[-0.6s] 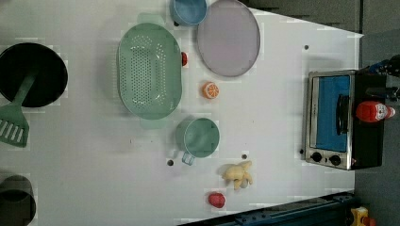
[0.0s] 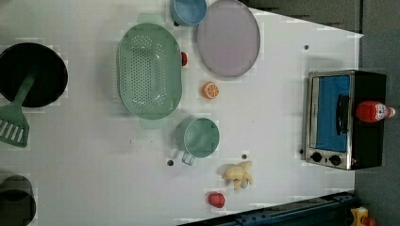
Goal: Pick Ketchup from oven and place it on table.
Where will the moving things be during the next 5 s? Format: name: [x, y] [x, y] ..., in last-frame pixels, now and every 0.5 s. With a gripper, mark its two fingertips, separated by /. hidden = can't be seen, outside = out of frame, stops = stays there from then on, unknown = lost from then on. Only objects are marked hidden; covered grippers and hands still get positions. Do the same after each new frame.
red ketchup bottle: [374, 112] [374, 112] [374, 112] [374, 112] [375, 111] [384, 109] [393, 106] [391, 101] [360, 94] [330, 88] [291, 109]
black robot gripper: outside outside outside outside [374, 99]/[379, 126] outside outside outside outside [309, 84]/[338, 102] [275, 106]/[298, 121]

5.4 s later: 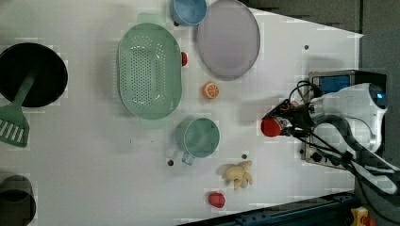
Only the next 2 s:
red ketchup bottle: [277, 120] [269, 117] [269, 122] [268, 127] [268, 129]
black robot gripper: [264, 117]/[284, 132] [257, 112]/[277, 128] [300, 98]/[318, 121] [343, 83]/[359, 113] [365, 76]/[380, 109]

